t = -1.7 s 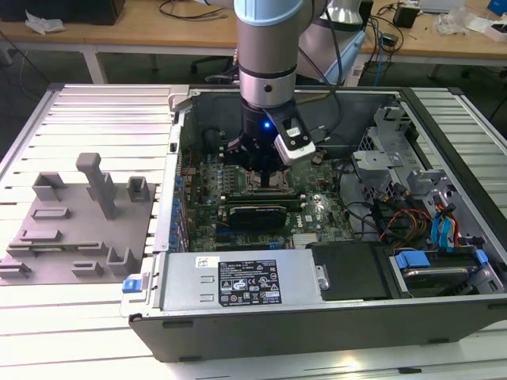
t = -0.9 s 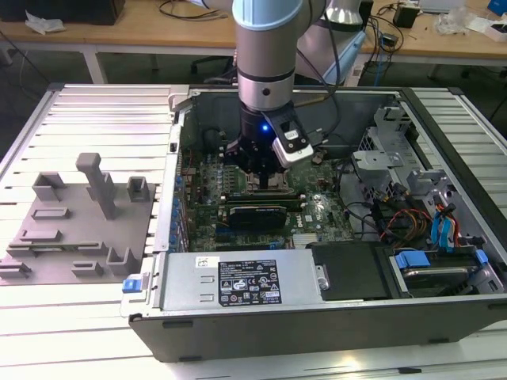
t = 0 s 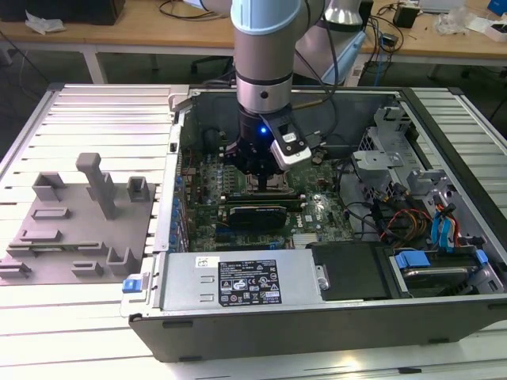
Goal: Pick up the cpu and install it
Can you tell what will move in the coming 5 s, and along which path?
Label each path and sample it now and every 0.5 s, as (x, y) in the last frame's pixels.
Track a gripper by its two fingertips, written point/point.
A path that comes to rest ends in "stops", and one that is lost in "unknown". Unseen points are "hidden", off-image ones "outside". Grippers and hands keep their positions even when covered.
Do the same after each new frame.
gripper: (263, 187)/(263, 187) (260, 188)/(259, 188) (258, 189)/(258, 189) (256, 189)/(255, 189) (252, 190)/(252, 190) stops

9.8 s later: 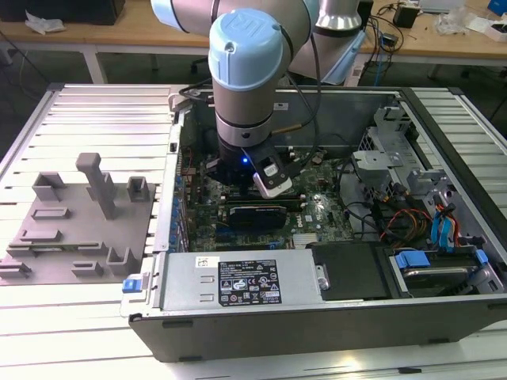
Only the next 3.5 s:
gripper: (244, 192)/(244, 192) (244, 192)/(244, 192) (245, 187)/(244, 187) (246, 186)/(246, 186) (255, 186)/(255, 186) (267, 185)/(267, 185) (267, 178)/(266, 178) (266, 174)/(266, 174)

